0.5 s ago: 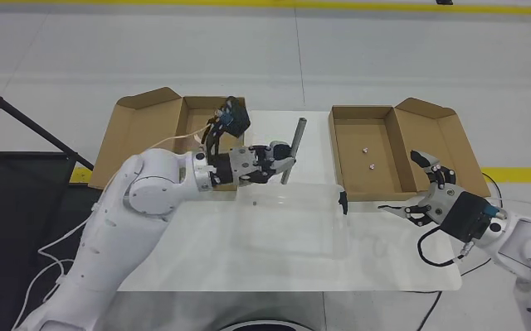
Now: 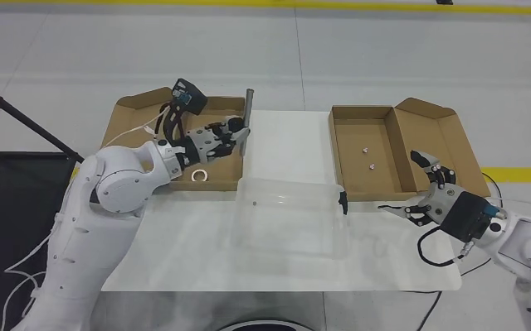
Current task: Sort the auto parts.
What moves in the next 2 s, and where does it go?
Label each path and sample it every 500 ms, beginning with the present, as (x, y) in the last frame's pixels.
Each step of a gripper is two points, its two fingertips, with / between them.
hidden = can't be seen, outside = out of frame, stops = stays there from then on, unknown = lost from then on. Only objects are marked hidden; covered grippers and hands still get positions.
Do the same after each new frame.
metal rod: (246, 122) (225, 108) (215, 124) (224, 145) (226, 147)
robot's left gripper: (248, 127)/(249, 128) (227, 111)/(228, 112) (215, 126)/(216, 127) (224, 147)/(225, 147) (209, 139)/(237, 141)

